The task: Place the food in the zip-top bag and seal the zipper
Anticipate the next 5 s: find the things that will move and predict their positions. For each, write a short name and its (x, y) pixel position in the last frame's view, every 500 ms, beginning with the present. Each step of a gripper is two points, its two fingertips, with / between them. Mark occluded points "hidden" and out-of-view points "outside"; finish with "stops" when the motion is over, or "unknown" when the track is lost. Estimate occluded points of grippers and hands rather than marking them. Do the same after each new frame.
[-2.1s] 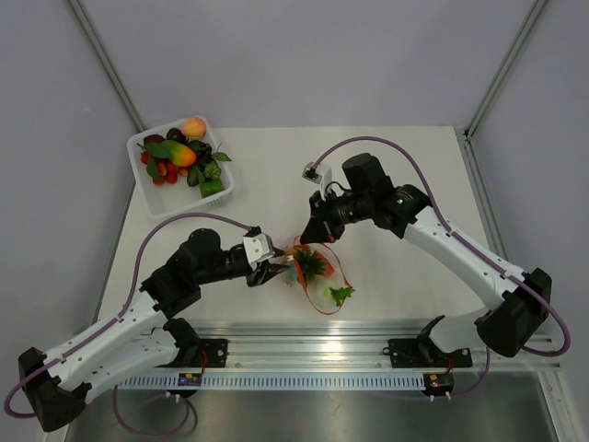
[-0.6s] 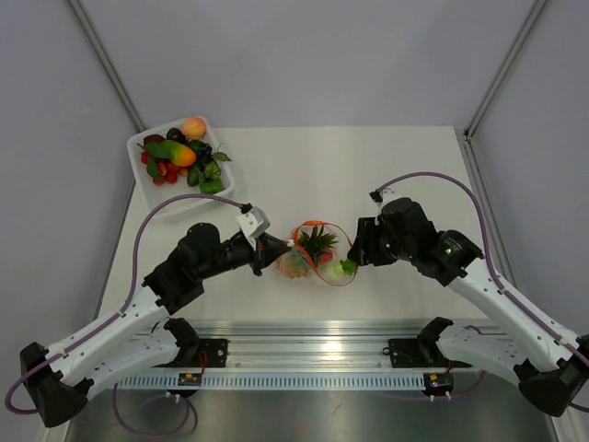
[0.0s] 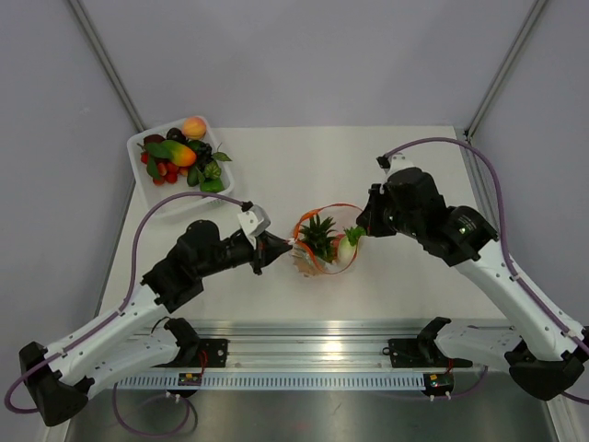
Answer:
clear zip-top bag with orange zipper: (326, 241) (335, 239) (338, 240) (337, 240) (335, 241) (333, 242) (329, 244) (325, 246) (321, 248) (315, 256) (316, 260)
toy pineapple: (313, 247) (325, 249) (327, 250) (327, 248) (324, 249) (321, 250) (314, 252) (307, 253) (301, 254) (294, 257) (296, 260)
white radish with green leaves: (348, 247) (354, 252) (358, 254) (357, 255) (356, 252) (353, 254) (349, 256) (346, 258) (342, 259) (334, 269) (328, 275)
toy watermelon slice: (332, 247) (340, 249) (343, 250) (342, 250) (340, 251) (335, 251) (331, 252) (326, 252) (322, 252) (317, 259) (312, 265)
pink-red toy peach: (342, 247) (349, 249) (352, 251) (352, 250) (349, 251) (346, 252) (342, 253) (338, 255) (335, 257) (325, 266) (320, 273)
robot's left gripper: (292, 245)/(292, 245) (312, 245)/(312, 245) (315, 238)/(315, 238) (312, 234)/(312, 234) (311, 233)/(311, 233) (309, 232)/(309, 232) (306, 233)/(306, 233) (303, 232)/(303, 232) (300, 231)/(300, 231) (295, 235)/(295, 235) (292, 233)/(294, 238)
robot's right gripper: (359, 220)/(359, 220) (349, 223)/(365, 221) (361, 217)/(367, 216) (366, 239)/(372, 238) (372, 225)/(378, 224) (331, 223)/(337, 218) (301, 235)/(304, 224) (297, 231)/(298, 228) (298, 230)/(299, 227) (299, 234)/(300, 231) (306, 237)/(307, 234)

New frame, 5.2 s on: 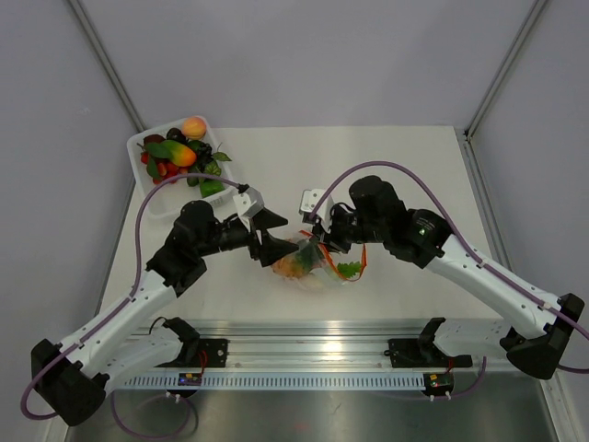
clear zip-top bag with orange zipper: (317, 261) (316, 261) (314, 261) (312, 259) (310, 256) (310, 252) (308, 249) (305, 245) (306, 215) (327, 199) (329, 209)
toy pineapple: (297, 261) (297, 261) (295, 260) (293, 258) (294, 255) (300, 252) (298, 248) (295, 244) (294, 220) (323, 193) (325, 196)
white radish with green leaves: (326, 277) (326, 277) (325, 277) (324, 275) (325, 275) (331, 272) (328, 269) (324, 265) (326, 236) (343, 212) (345, 225)
toy watermelon slice: (311, 267) (311, 267) (309, 269) (306, 268) (306, 270) (311, 270) (309, 267) (308, 264) (305, 241) (343, 185) (351, 180)
pink-red toy peach: (318, 275) (318, 276) (317, 277) (316, 277) (320, 279) (328, 277) (327, 275) (324, 272) (323, 249) (356, 199) (365, 198)
robot's left gripper: (288, 222)/(299, 245) (300, 225)/(305, 243) (304, 236)/(304, 236) (296, 230)/(296, 230) (276, 220)/(276, 220) (270, 212)/(270, 212) (266, 207)/(266, 207) (259, 202)/(259, 202) (263, 176)/(263, 176) (251, 129)/(273, 144) (233, 163)/(257, 175)
robot's right gripper: (311, 238)/(311, 235) (310, 239)/(310, 237) (308, 241)/(309, 238) (309, 237)/(309, 234) (317, 238)/(318, 236) (331, 240)/(332, 237) (346, 249)/(347, 247) (357, 258)/(358, 255) (364, 218)/(366, 216) (351, 212)/(377, 183) (370, 217)/(406, 205)

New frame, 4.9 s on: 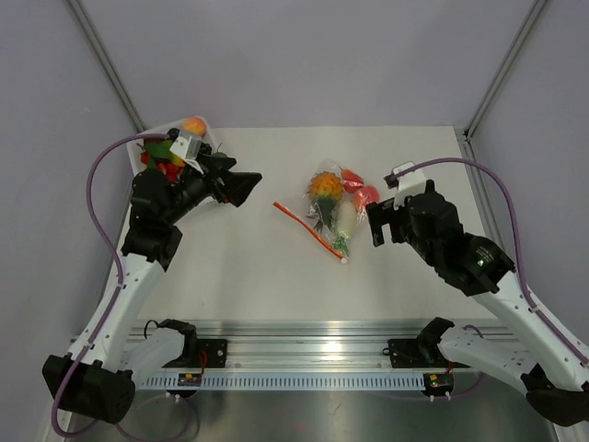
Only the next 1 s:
robot's left gripper: (236, 159)/(260, 172) (215, 204)/(243, 208) (210, 223)/(238, 225)
robot's right gripper: (371, 219)/(406, 205) (375, 218)/(409, 221) (383, 226)/(415, 237)

